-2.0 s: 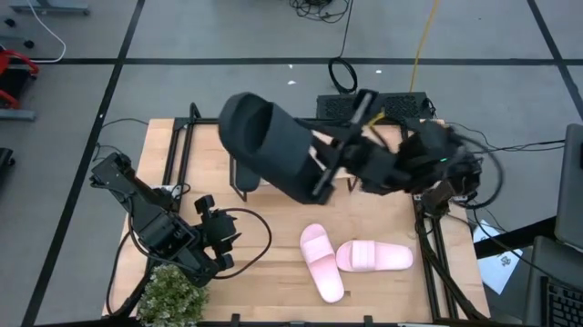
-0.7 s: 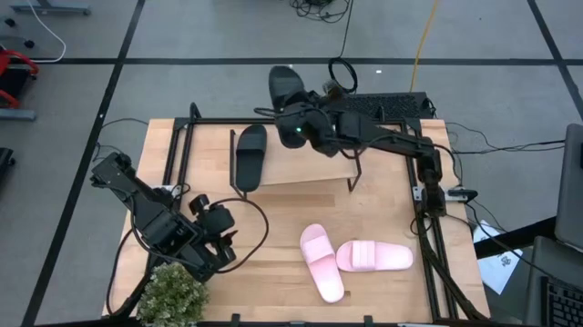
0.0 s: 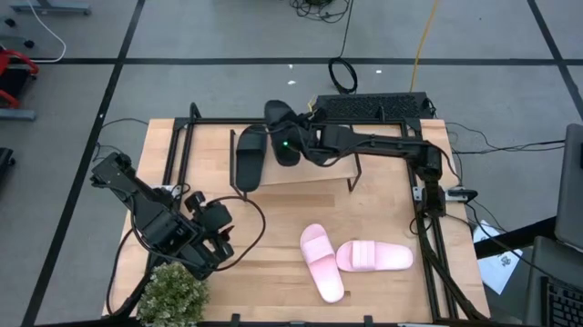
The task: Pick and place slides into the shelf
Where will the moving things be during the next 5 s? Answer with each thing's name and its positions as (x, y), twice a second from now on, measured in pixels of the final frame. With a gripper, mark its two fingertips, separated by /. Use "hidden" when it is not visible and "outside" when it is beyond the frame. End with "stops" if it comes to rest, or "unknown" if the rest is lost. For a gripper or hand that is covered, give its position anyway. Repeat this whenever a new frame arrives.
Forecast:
black slide sandal: (282, 133) (283, 136) (284, 137) (284, 139) (283, 142) (281, 145) (279, 146) (277, 148) (274, 151) stops
robot's right gripper: (292, 117)/(293, 117) (294, 120)/(294, 120) (297, 125)/(297, 125) (300, 126)/(300, 126) (296, 131)/(296, 131) (292, 133)/(292, 133) (288, 135)/(288, 135) (284, 137)/(284, 137) (280, 140)/(281, 139) (275, 143)/(279, 141) (277, 144)/(282, 142)

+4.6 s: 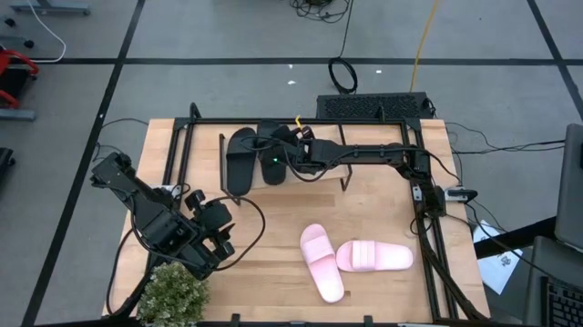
robot's left gripper: (227, 211)/(233, 223) (227, 211)/(233, 223) (227, 211)/(233, 223) (227, 211)/(233, 223) (227, 211)/(233, 223) (226, 213)/(233, 225) (226, 213)/(233, 225) (226, 213)/(233, 225) (227, 212)/(233, 224) (233, 214)/(238, 227) (274, 268)/(273, 283)
robot's right gripper: (275, 143)/(279, 141) (279, 145)/(283, 143) (280, 147)/(284, 144) (280, 148)/(284, 145) (281, 150)/(285, 147) (281, 151)/(285, 148) (279, 154)/(283, 151) (281, 152)/(285, 149) (299, 150)/(303, 147) (319, 136)/(323, 133) (342, 120)/(347, 117)

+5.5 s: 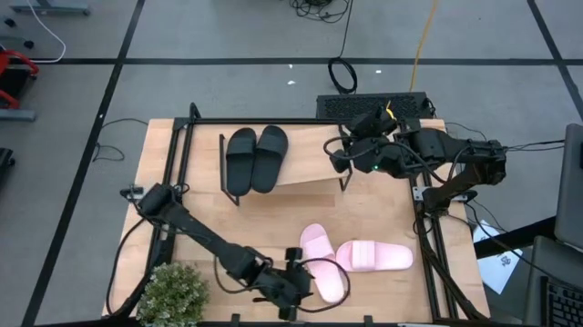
pink slide sandal: (322, 263) (322, 263) (322, 263) (322, 263) (316, 260) (314, 256) (319, 252) (328, 202) (315, 165) (308, 158) (309, 155)
robot's left gripper: (313, 279)/(312, 294) (320, 264)/(321, 277) (316, 253)/(317, 265) (313, 251)/(316, 263) (307, 242)/(310, 252) (307, 244)/(307, 244) (318, 241)/(318, 241) (325, 185)/(325, 185) (304, 143)/(304, 143) stops
robot's right gripper: (340, 130)/(345, 126) (339, 134)/(344, 129) (339, 133)/(344, 129) (338, 133)/(343, 129) (338, 133)/(343, 129) (338, 133)/(343, 129) (334, 131)/(339, 127) (346, 107)/(351, 103) (349, 109)/(353, 104) (347, 110)/(352, 105) (343, 115)/(347, 109)

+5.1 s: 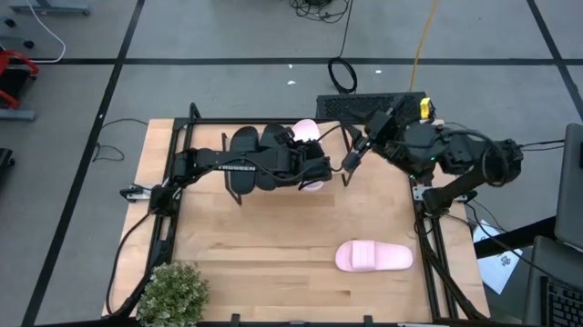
black slide sandal: (271, 157) (265, 157) (261, 156) (259, 156) stops
black slide sandal: (244, 160) (238, 162) (234, 163) (230, 163) stops
pink slide sandal: (309, 154) (301, 151) (296, 148) (291, 146) (287, 147) stops
wooden shelf with black metal frame: (287, 155) (281, 155) (278, 153) (275, 153) stops
robot's left gripper: (301, 141)/(301, 141) (288, 136)/(288, 136) (286, 133)/(286, 133) (280, 132)/(280, 132) (276, 132)/(276, 132) (275, 135)/(276, 136) (274, 136)/(275, 138) (273, 135)/(276, 140) (269, 123)/(274, 130) (253, 148)/(257, 157) (247, 157)/(252, 166)
robot's right gripper: (339, 116)/(344, 111) (335, 116)/(339, 111) (336, 116)/(340, 111) (336, 116)/(340, 111) (336, 116)/(340, 110) (336, 116)/(340, 110) (336, 116)/(340, 110) (336, 116)/(340, 110) (336, 121)/(340, 115) (343, 214)/(341, 208) (372, 245)/(371, 240)

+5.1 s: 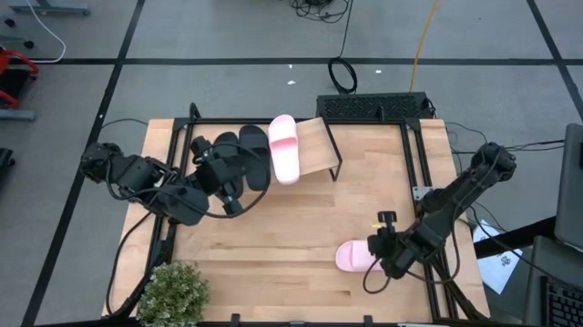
pink slide sandal: (373, 256) (373, 256) (373, 256) (373, 256) (373, 256) (373, 256) (373, 257) (368, 259) (364, 262) (360, 266) (355, 269)
robot's right gripper: (375, 247)/(375, 242) (380, 249)/(380, 244) (375, 251)/(374, 246) (375, 253)/(374, 243) (382, 253)/(380, 242) (378, 253)/(375, 243) (375, 250)/(373, 240) (368, 256)/(365, 245) (363, 260)/(360, 249) (355, 264)/(351, 254) (350, 264)/(349, 261)

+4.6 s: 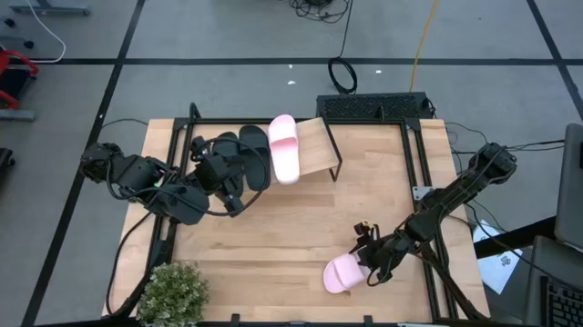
pink slide sandal: (359, 267) (353, 268) (342, 249) (335, 203) (326, 157) (319, 137) (318, 127) (315, 125) (315, 125) (312, 128) (312, 130)
robot's right gripper: (354, 265)/(350, 255) (348, 262)/(348, 261) (338, 238)/(338, 237) (351, 185)/(351, 185) (346, 142)/(346, 142) (329, 124)/(329, 124) (331, 117)/(331, 117) (328, 117)/(328, 117) (328, 118)/(328, 118) (324, 120)/(324, 120) (323, 122)/(323, 122)

